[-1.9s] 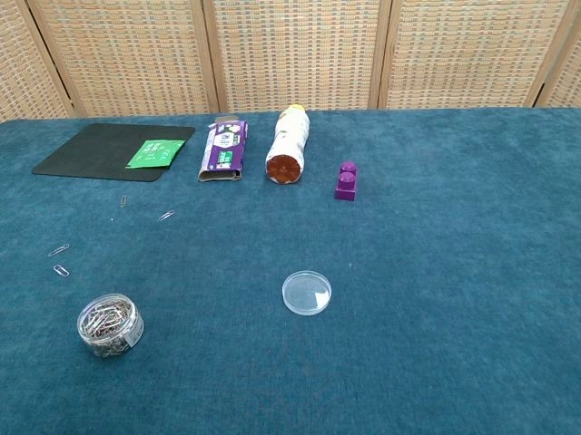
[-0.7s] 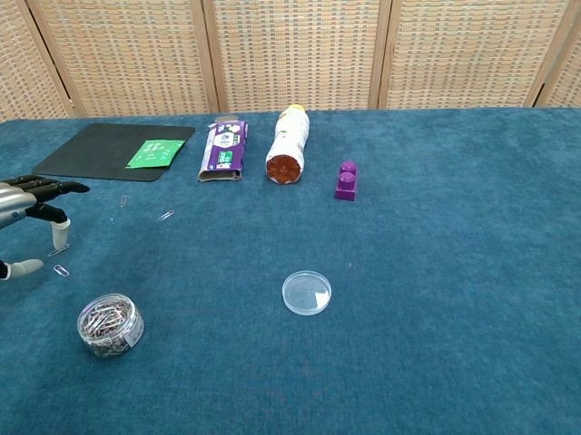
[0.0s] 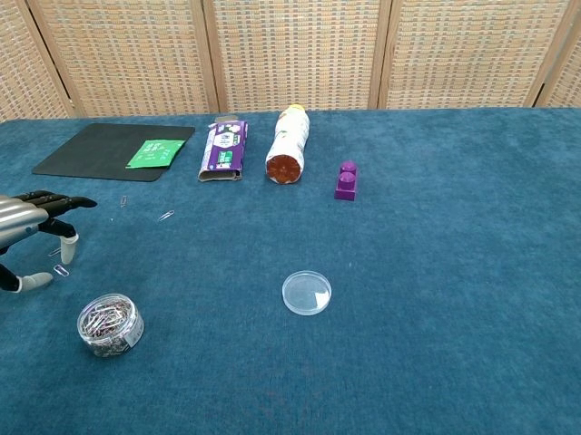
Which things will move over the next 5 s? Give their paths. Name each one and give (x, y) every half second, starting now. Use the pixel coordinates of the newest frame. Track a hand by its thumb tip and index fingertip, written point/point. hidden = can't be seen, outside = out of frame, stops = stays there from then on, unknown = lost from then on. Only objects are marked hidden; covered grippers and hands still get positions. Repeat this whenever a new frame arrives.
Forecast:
wide silver paper clip: (61, 270) (61, 270) (58, 274) (58, 274) (59, 247) (82, 252) (84, 292) (93, 313) (98, 316) stops
left robot hand: (52, 276)/(66, 263) (57, 277)/(68, 266) (57, 278)/(60, 270) (57, 277)/(60, 270) (59, 252)/(62, 245) (81, 256)/(84, 249) (82, 296)/(88, 289) (85, 306)/(117, 278) (61, 268)/(108, 233) (17, 246)/(59, 231) (7, 225)/(54, 233)

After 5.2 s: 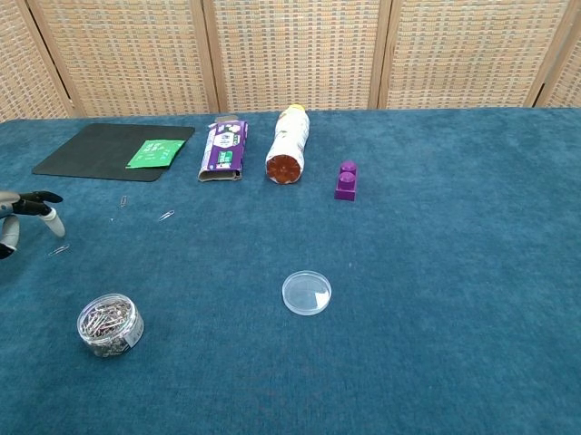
left robot hand: (12, 217)/(63, 236) (24, 226)/(71, 245) (20, 220)/(71, 242) (13, 219)/(62, 240) (15, 225)/(62, 246) (19, 235)/(60, 249) (30, 252)/(49, 230) (41, 252)/(52, 237) (48, 254)/(56, 247) (52, 259)/(60, 253) (54, 260)/(60, 255)

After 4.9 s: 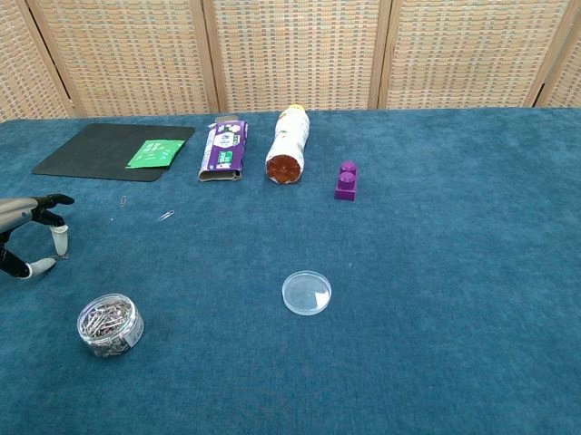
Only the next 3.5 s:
slim silver paper clip: (58, 256) (54, 259) (54, 258) (68, 257) (82, 295) (96, 313) (109, 324) (109, 324)
left robot hand: (54, 260)/(62, 255) (53, 261)/(54, 257) (54, 260)/(54, 256) (66, 258)/(68, 255) (80, 296)/(83, 293) (82, 317)/(109, 282) (56, 246)/(85, 168) (21, 112)/(0, 41)

